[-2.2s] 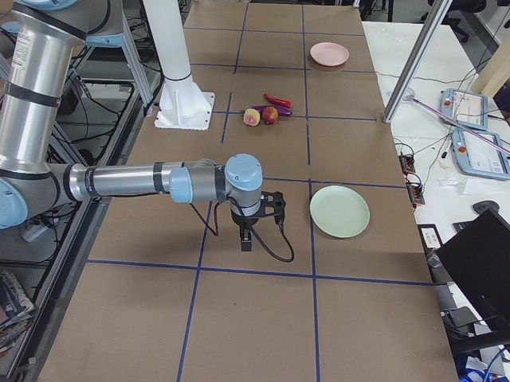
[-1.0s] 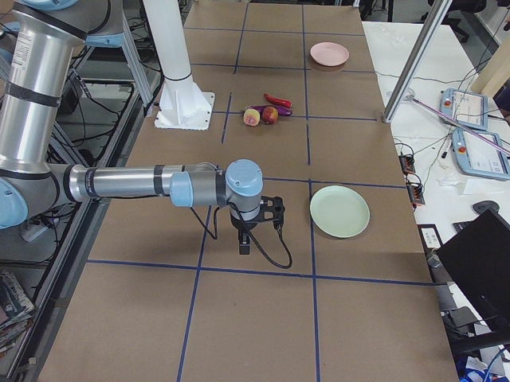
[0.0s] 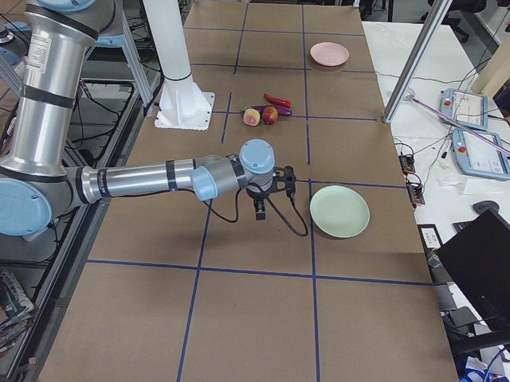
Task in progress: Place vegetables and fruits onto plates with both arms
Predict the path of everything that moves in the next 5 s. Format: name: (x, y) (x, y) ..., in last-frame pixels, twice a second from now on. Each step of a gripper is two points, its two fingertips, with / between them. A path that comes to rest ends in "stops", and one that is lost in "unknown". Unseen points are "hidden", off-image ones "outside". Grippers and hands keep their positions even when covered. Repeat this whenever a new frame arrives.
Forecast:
yellow-pink peach: (251, 117) (251, 117) (251, 117) (251, 117) (251, 117) (251, 117) (256, 124) (269, 143) (282, 161) (305, 183) (325, 200)
robot's left gripper: outside outside outside outside outside outside outside outside outside (280, 6)/(277, 9) (289, 26)/(288, 30)
robot's right gripper: (259, 189)/(261, 213) (278, 146)/(277, 167) (274, 111)/(269, 128) (266, 97)/(259, 111) (257, 105)/(250, 117) (256, 109)/(249, 120) (255, 111)/(249, 121) (260, 122)/(256, 130) (271, 148)/(268, 157) (308, 179)/(309, 189) (333, 201)/(335, 213)

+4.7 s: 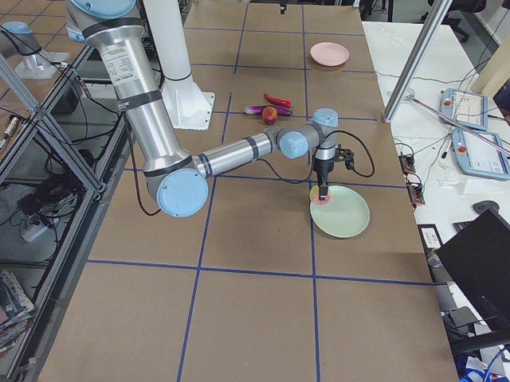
yellow-pink peach: (320, 195) (328, 203) (335, 212) (340, 217) stops
purple eggplant: (269, 111) (269, 111) (269, 111) (269, 111) (269, 111) (269, 111) (278, 100) (286, 90) (300, 74) (315, 59) (329, 43)
robot's left gripper: (284, 12)/(282, 16) (289, 41)/(287, 46) (275, 70)/(273, 77) (262, 91)/(261, 100) (259, 99)/(258, 109) (254, 103)/(252, 112) (253, 106)/(253, 111) (268, 91)/(269, 94) (288, 68)/(289, 70) (305, 54)/(306, 57) (312, 44)/(313, 48)
robot's right gripper: (321, 190)/(322, 201) (337, 205)/(339, 217) (340, 196)/(343, 213) (336, 182)/(339, 200) (335, 178)/(338, 197) (335, 178)/(338, 196) (335, 178)/(338, 196) (333, 170)/(335, 188) (315, 133)/(311, 151) (291, 109)/(284, 126) (279, 102)/(272, 118)

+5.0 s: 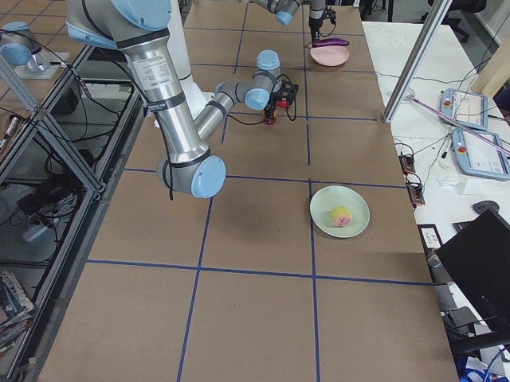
red pomegranate: (270, 115) (270, 115) (270, 115) (270, 115) (271, 115) (271, 116) (284, 127) (314, 152) (336, 172) (342, 184) (348, 195)
robot's left gripper: (312, 44)/(313, 48) (315, 44)/(317, 49) (318, 41)/(321, 50) (318, 41)/(321, 50) (318, 41)/(321, 50) (318, 42)/(322, 51) (311, 55)/(316, 62) (294, 69)/(299, 75) (290, 71)/(294, 78) (281, 79)/(285, 85) (275, 89)/(272, 96)
robot's right gripper: (279, 102)/(272, 118) (272, 102)/(265, 117) (270, 103)/(263, 116) (270, 104)/(264, 117) (272, 106)/(267, 119) (273, 107)/(267, 120) (281, 111)/(276, 123) (313, 128)/(310, 141) (341, 172)/(338, 185) (346, 181)/(342, 196) (345, 177)/(342, 193)

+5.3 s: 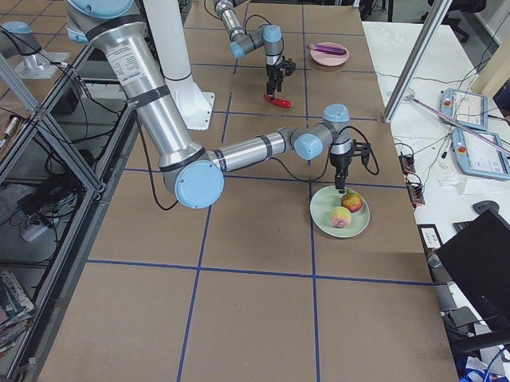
red chili pepper: (277, 101) (281, 100) (284, 98) (299, 83) (314, 67) (330, 51) (328, 55) stops
robot's left gripper: (279, 93)/(273, 101) (283, 100)/(278, 106) (288, 99)/(286, 102) (314, 76)/(314, 79) (328, 53)/(329, 55) (330, 47)/(331, 50) (332, 39)/(336, 48) (315, 27)/(316, 35) (299, 3)/(295, 9) outside outside
robot's right gripper: (345, 176)/(342, 192) (334, 157)/(331, 174) (311, 143)/(307, 163) (298, 147)/(293, 168) (294, 149)/(289, 170) (294, 149)/(289, 170) (296, 149)/(290, 170) (293, 161)/(287, 184) (270, 198)/(267, 224) (259, 210)/(257, 237) (256, 210)/(254, 237)

